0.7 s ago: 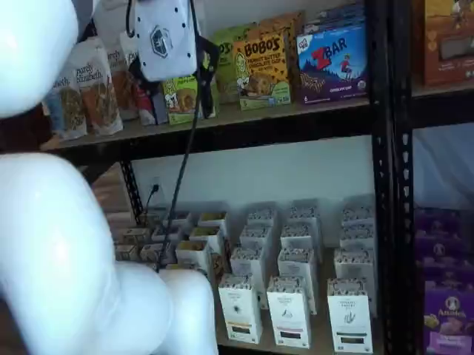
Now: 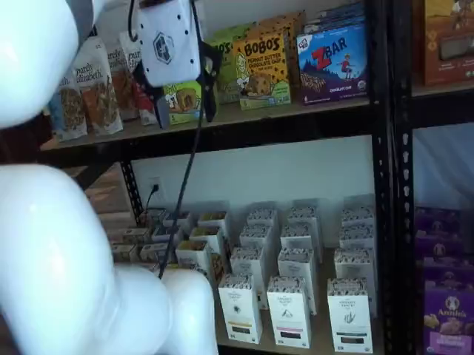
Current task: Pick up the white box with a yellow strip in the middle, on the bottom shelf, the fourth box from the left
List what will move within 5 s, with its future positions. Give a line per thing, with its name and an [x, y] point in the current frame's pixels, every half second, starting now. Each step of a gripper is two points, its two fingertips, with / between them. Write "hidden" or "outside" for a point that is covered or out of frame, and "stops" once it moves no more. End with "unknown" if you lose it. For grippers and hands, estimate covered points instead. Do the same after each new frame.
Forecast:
gripper: [166, 118]/[210, 112] [181, 144]/[222, 138] [198, 171]/[238, 166] [209, 193]/[248, 188] [211, 218]/[248, 216] [212, 239]/[247, 237] [215, 254]/[249, 253] [217, 264]/[249, 264] [218, 269]/[249, 269] [222, 276]/[252, 276] [223, 277]/[252, 277]

